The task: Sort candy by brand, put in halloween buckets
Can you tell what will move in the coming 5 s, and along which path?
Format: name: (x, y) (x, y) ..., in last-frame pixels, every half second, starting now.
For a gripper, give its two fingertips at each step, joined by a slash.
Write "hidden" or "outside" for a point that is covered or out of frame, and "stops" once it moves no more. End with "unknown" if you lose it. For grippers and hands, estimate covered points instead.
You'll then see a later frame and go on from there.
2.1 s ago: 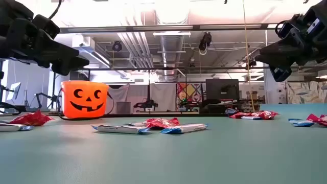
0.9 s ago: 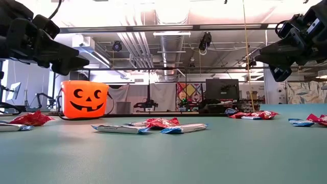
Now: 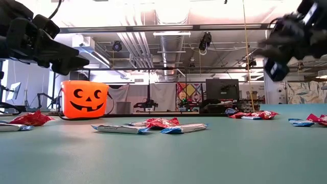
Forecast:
blue and white candy bar: (301, 123) (301, 123) (301, 123) (300, 123) (289, 123) (281, 123) (274, 123) (273, 122) (271, 108) hidden hidden
red candy packet: (321, 120) (321, 120) (321, 120) (321, 120) (319, 119) (314, 119) (309, 119) (308, 119) (301, 120) stops
robot's right gripper: (257, 53)/(254, 59) (276, 98)/(280, 101) (281, 109)/(290, 110) (291, 119)/(319, 121) (278, 118)/(300, 121) (276, 130)/(297, 131) (278, 131)/(297, 131) (280, 129)/(290, 129) (279, 109)/(289, 109) (316, 11)/(326, 18) outside

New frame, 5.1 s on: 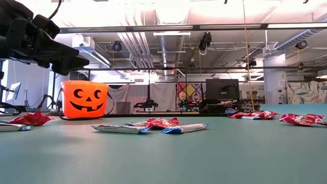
blue and white candy bar: (184, 128) (184, 128) (184, 128) (184, 128) (184, 128) (184, 128) (194, 128) (210, 127) (210, 127) (208, 128) (210, 126)
robot's right gripper: outside outside outside outside outside/(260, 2) (181, 111)/(215, 117) (191, 121)/(216, 124) (217, 104)/(242, 103) (205, 122)/(229, 123) (213, 126)/(232, 125) (221, 121)/(228, 121)

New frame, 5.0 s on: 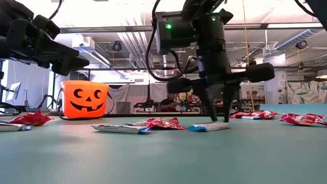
blue and white candy bar: (209, 126) (223, 120) (222, 123) (219, 126) (218, 128) hidden hidden hidden hidden hidden hidden
robot's right gripper: (220, 122)/(227, 122) (229, 106)/(243, 104) (208, 117)/(235, 117) (207, 131)/(230, 131) (218, 129)/(229, 129) (227, 65)/(238, 66) outside outside outside outside (191, 0)/(216, 29)

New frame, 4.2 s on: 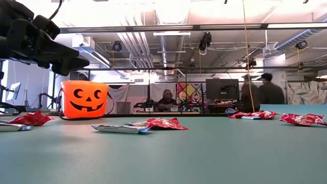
blue and white candy bar: (121, 129) (121, 129) (121, 129) (122, 129) (132, 129) (151, 129) hidden hidden hidden hidden hidden
red candy packet: (165, 124) (165, 124) (165, 124) (165, 124) (166, 124) (172, 124) stops
robot's right gripper: outside outside (124, 54)/(146, 71) (107, 115)/(120, 117) (123, 132)/(132, 131) (147, 126)/(153, 125) outside outside outside outside outside

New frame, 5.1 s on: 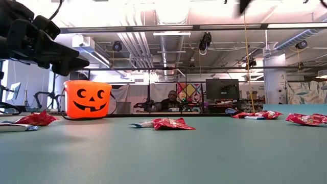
blue and white candy bar: (148, 125) (148, 125) (149, 125) (155, 123) (182, 122) (182, 122) (182, 122) hidden hidden hidden hidden
robot's right gripper: outside/(241, 12) (154, 89)/(157, 91) (155, 127)/(155, 124) (162, 129)/(164, 128) (172, 97)/(174, 96) (179, 100)/(180, 101) (178, 94)/(180, 97) (179, 106)/(177, 109) (173, 124)/(170, 123) (181, 133)/(177, 132) (185, 155)/(182, 153)

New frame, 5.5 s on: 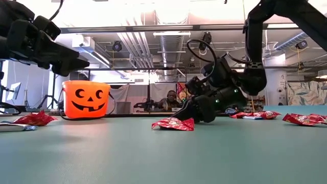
blue and white candy bar: (253, 118) (253, 118) (253, 118) (253, 118) (253, 118) (253, 118) (253, 118) (253, 118) (253, 118) (253, 118) (244, 118)
robot's right gripper: (180, 144)/(179, 143) (187, 101)/(186, 102) (229, 30)/(228, 35) outside outside outside (271, 33)/(291, 36) (241, 80)/(251, 80) (249, 105)/(252, 106) (256, 113)/(256, 113) (252, 121)/(252, 121)

